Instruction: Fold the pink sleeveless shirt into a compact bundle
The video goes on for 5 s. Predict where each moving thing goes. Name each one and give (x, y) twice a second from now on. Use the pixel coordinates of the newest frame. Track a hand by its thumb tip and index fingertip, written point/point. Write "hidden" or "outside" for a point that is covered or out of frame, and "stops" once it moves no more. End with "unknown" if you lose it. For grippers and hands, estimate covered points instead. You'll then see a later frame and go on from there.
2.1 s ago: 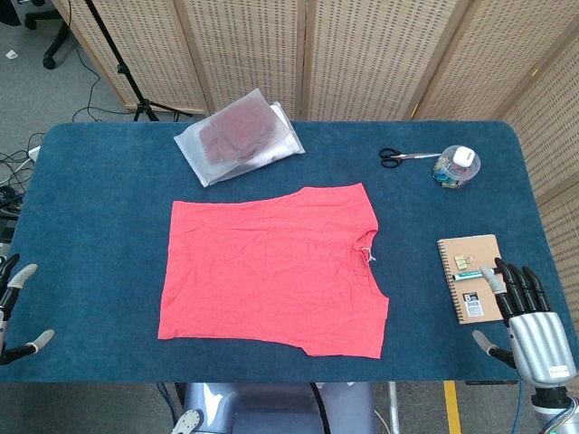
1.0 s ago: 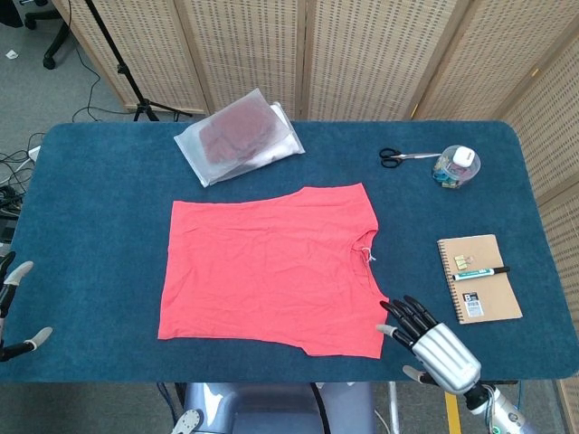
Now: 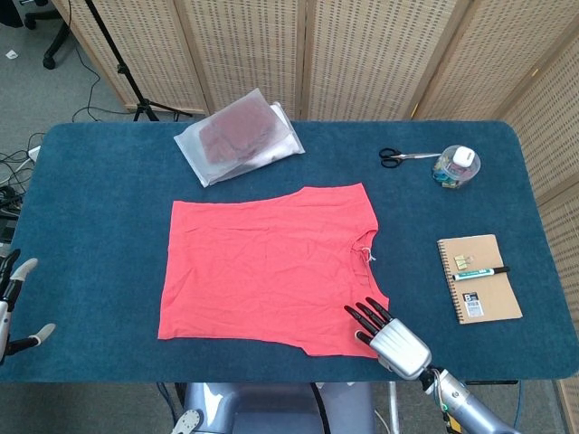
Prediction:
left robot hand: (54, 325)/(36, 260) (54, 325)/(35, 260) (54, 325)/(36, 260) (59, 326)/(44, 261) (87, 332)/(85, 271) (129, 339)/(143, 298) (152, 343)/(168, 308) (162, 340)/(175, 311) (165, 335)/(174, 316) (166, 333)/(173, 321) (166, 336)/(173, 328)
right robot hand: (379, 359)/(356, 335) (376, 357)/(351, 332) (370, 353)/(348, 329) (369, 350)/(351, 332) (367, 348)/(357, 338) (368, 347)/(359, 338) (369, 346)/(360, 338) (369, 345)/(361, 337) (369, 344)/(361, 336) (369, 346)/(361, 338) (368, 352)/(360, 344)

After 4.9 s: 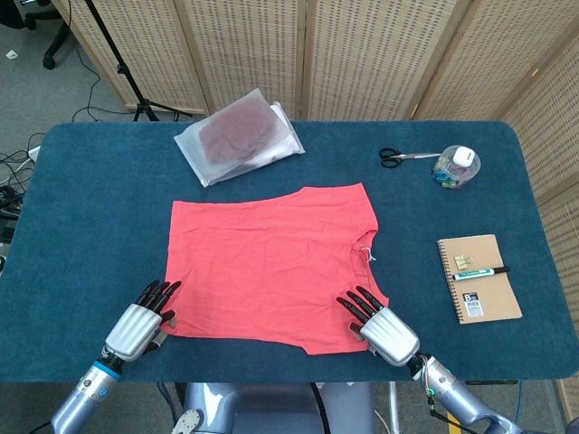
pink sleeveless shirt: (276, 269) (276, 278) (274, 308) (275, 315) (273, 306) (271, 287) (271, 279) (272, 275) stops
left robot hand: (166, 333)/(173, 325) (165, 347)/(172, 340) (156, 376)/(166, 369) (157, 376)/(167, 369) (157, 348)/(165, 341) (153, 306)/(159, 299) (159, 278)/(164, 271) (166, 260)/(170, 253) (169, 253)/(173, 247) (169, 253)/(173, 247) (172, 256)/(174, 221)
right robot hand: (368, 347)/(360, 339) (366, 369)/(357, 363) (373, 403)/(363, 399) (374, 403)/(365, 397) (375, 367)/(364, 360) (364, 316)/(355, 307) (352, 280)/(345, 272) (349, 258)/(343, 249) (351, 249)/(346, 241) (353, 248)/(348, 240) (349, 250)/(338, 197)

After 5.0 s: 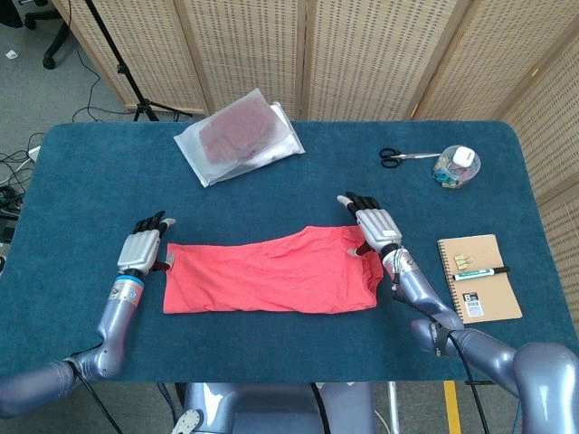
pink sleeveless shirt: (274, 273) (274, 273) (274, 273) (274, 273) (274, 273) (274, 273) (274, 273) (274, 273) (260, 270) (216, 264) (170, 258)
left robot hand: (172, 256)/(174, 221) (165, 252)/(168, 213) (154, 256)/(159, 216) (157, 257)/(163, 220) (166, 255)/(173, 232) (171, 255)/(177, 240) (172, 255)/(176, 246) (171, 254)/(173, 247) (153, 248)/(156, 241) (106, 238)/(108, 231) (59, 232)/(61, 224)
right robot hand: (349, 250)/(338, 197) (359, 242)/(353, 183) (397, 278)/(393, 214) (419, 303)/(417, 239) (422, 311)/(422, 246) (422, 310)/(421, 245) (421, 311)/(421, 246) (421, 311)/(421, 246) (420, 311)/(420, 246) (419, 313)/(418, 248) (417, 314)/(415, 250)

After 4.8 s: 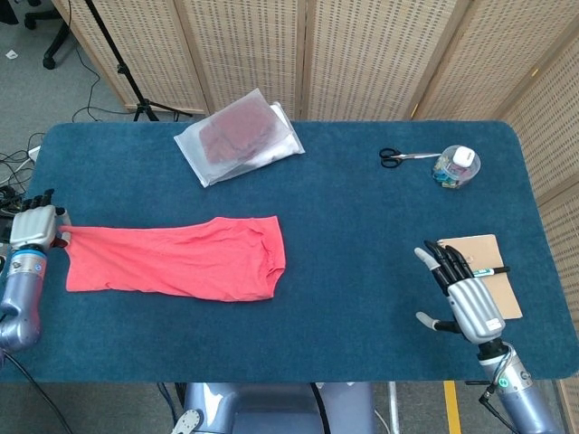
pink sleeveless shirt: (180, 259) (156, 257) (166, 258) (183, 258) (198, 258) (202, 258) stops
left robot hand: (67, 232)/(69, 225) (47, 231)/(49, 223) (89, 231)/(93, 222) (138, 226)/(143, 218) (183, 220)/(188, 213) (205, 220)/(209, 212) (221, 223)/(224, 216) (233, 231)/(239, 195) (198, 239)/(209, 193) (174, 251)/(183, 222) (176, 260)/(186, 237)
right robot hand: (417, 314)/(415, 250) (416, 315)/(414, 250) (418, 314)/(416, 249) (420, 312)/(420, 246) (422, 310)/(424, 243) (425, 308)/(427, 241) (427, 306)/(430, 239) (427, 306)/(431, 239) (424, 309)/(426, 242) stops

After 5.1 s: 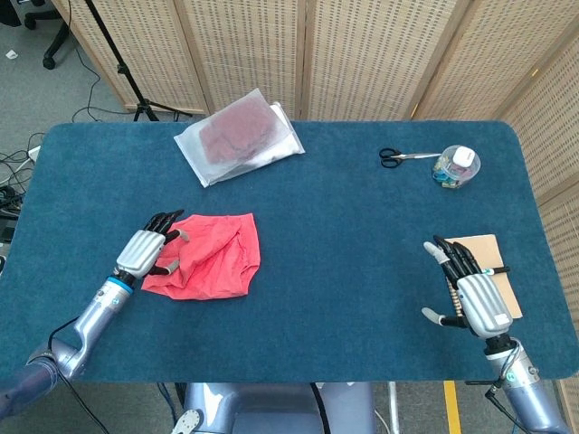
left robot hand: (177, 261)/(187, 240) (180, 267)/(195, 245) (180, 261)/(196, 246) (196, 267)/(215, 252) (218, 274)/(240, 261) (229, 270)/(253, 242) (211, 272)/(228, 230) (215, 281)/(230, 237) (219, 280)/(232, 235) (237, 281)/(253, 236) (241, 279)/(255, 233)

